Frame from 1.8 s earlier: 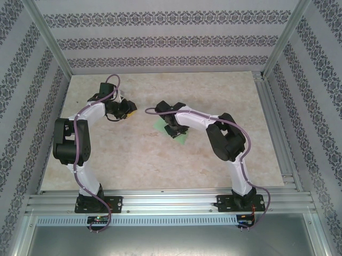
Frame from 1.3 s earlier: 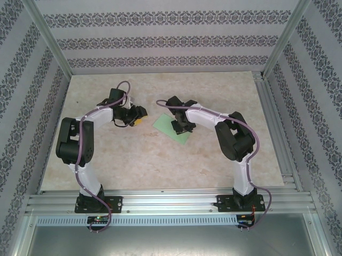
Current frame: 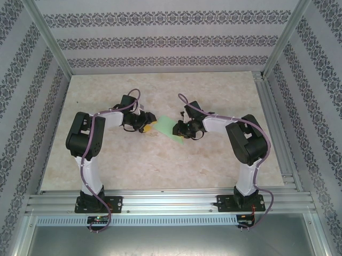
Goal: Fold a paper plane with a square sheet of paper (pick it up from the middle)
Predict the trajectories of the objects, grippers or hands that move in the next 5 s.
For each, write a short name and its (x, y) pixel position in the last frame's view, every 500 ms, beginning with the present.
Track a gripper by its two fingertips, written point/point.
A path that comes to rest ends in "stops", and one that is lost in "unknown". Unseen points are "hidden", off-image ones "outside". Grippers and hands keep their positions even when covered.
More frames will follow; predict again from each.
light green folded paper: (170, 129) (178, 131) (180, 131) (183, 131) (184, 130) (180, 127) (158, 133) (158, 143) (164, 146) (172, 148) (172, 148)
robot's left gripper: (151, 128)/(157, 122) (169, 120)/(171, 117) (161, 127)/(167, 122) (161, 131)/(167, 124) (174, 125)/(176, 123) (172, 115)/(172, 115) (157, 116)/(157, 116) (168, 133)/(168, 133) (176, 145)/(180, 147) (188, 144)/(198, 149) (144, 129)/(155, 128)
robot's right gripper: (173, 134)/(177, 135) (173, 135)/(176, 136) (179, 127)/(183, 129) (187, 131)/(192, 133) (189, 128)/(194, 131) (200, 126)/(205, 129) (203, 128)/(208, 131) (209, 127)/(215, 131) (213, 127)/(219, 131) (211, 127)/(216, 131) (182, 140)/(185, 141)

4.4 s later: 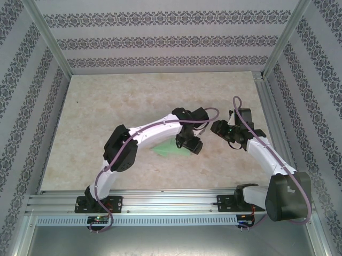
robot's left gripper: (185, 147)/(195, 152) (151, 124)/(163, 124) (151, 144)/(160, 141) (150, 150)/(158, 147) (154, 142)/(156, 142) (154, 152)/(155, 152) (154, 154)/(155, 153) (154, 153)/(158, 151) (153, 137)/(161, 135) (155, 145)/(164, 144) (159, 146)/(164, 145)
robot's right gripper: (212, 128)/(218, 132) (191, 133)/(194, 135) (173, 148)/(175, 149) (171, 148)/(173, 149) (170, 148)/(173, 149) (169, 148)/(172, 149) (166, 149)/(169, 150) (172, 144)/(176, 144) (172, 140)/(176, 140) (170, 157)/(173, 157) (173, 154)/(177, 155)

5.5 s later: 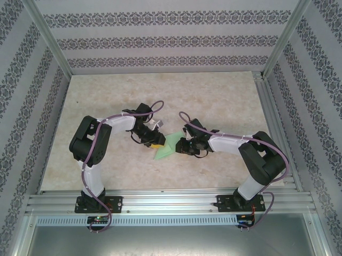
light green folded paper: (170, 145) (169, 144) (165, 139) (162, 137) stops
robot's left gripper: (160, 148)/(165, 146) (162, 146)/(164, 146) (159, 143)/(160, 143) (154, 142)/(156, 141) (154, 143)/(155, 143) (153, 144)/(154, 143) (153, 144)/(154, 143) (152, 141)/(157, 138) (142, 134)/(148, 129) (125, 129)/(131, 122) (125, 129)/(130, 122)
robot's right gripper: (177, 151)/(180, 152) (176, 150)/(180, 151) (177, 143)/(182, 144) (179, 132)/(188, 132) (170, 138)/(170, 138) (155, 147)/(155, 147) (158, 150)/(158, 150) (160, 149)/(160, 149) (153, 144)/(163, 144) (150, 144)/(160, 141) (149, 145)/(159, 141)

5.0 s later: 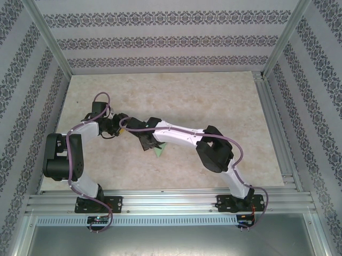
robot's right gripper: (149, 145)/(159, 141) (150, 149)/(158, 144) (151, 150)/(159, 147) (156, 151)/(161, 149) (158, 148)/(161, 147) (157, 148)/(164, 145) (155, 148)/(162, 145) (159, 147)/(162, 146) (159, 147)/(165, 144) (160, 145)/(166, 143) (164, 145)/(167, 144)

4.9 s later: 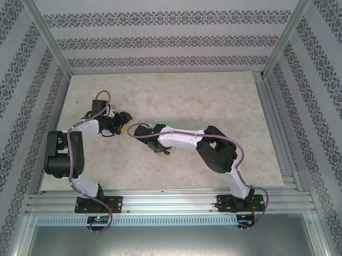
light green folded paper: (165, 134) (166, 134) (168, 133) (169, 132) stops
robot's left gripper: (127, 127)/(132, 120) (134, 124)/(139, 117) (135, 123)/(140, 116) (135, 123)/(140, 116) (135, 123)/(140, 116) (135, 122)/(140, 115) (145, 123)/(151, 116) (150, 124)/(156, 118) (158, 130)/(163, 125) stops
robot's right gripper: (164, 145)/(167, 144) (161, 142)/(171, 138) (156, 142)/(165, 136) (162, 141)/(169, 136) (165, 138)/(171, 135) (170, 138)/(175, 136) (169, 134)/(174, 133) (169, 136)/(173, 135) (170, 138)/(172, 138) stops

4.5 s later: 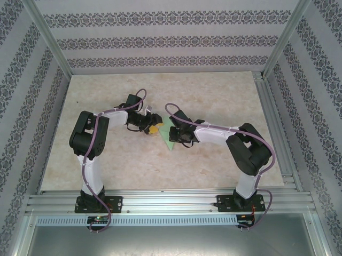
robot's left gripper: (158, 130)/(163, 125) (160, 131)/(165, 125) (158, 132)/(164, 126) (160, 132)/(164, 127) (164, 129)/(165, 128) (165, 128)/(165, 128) (165, 128)/(165, 128) (165, 128)/(165, 128) (164, 129)/(167, 126) (162, 128)/(168, 122) (162, 125)/(164, 123)
robot's right gripper: (173, 138)/(174, 138) (173, 138)/(174, 138) (173, 138)/(175, 138) (174, 138)/(175, 138) (173, 138)/(175, 138) (163, 137)/(170, 136) (167, 139)/(173, 138) (170, 140)/(172, 139) (171, 140)/(171, 140) (172, 143)/(173, 143) (170, 143)/(171, 143)

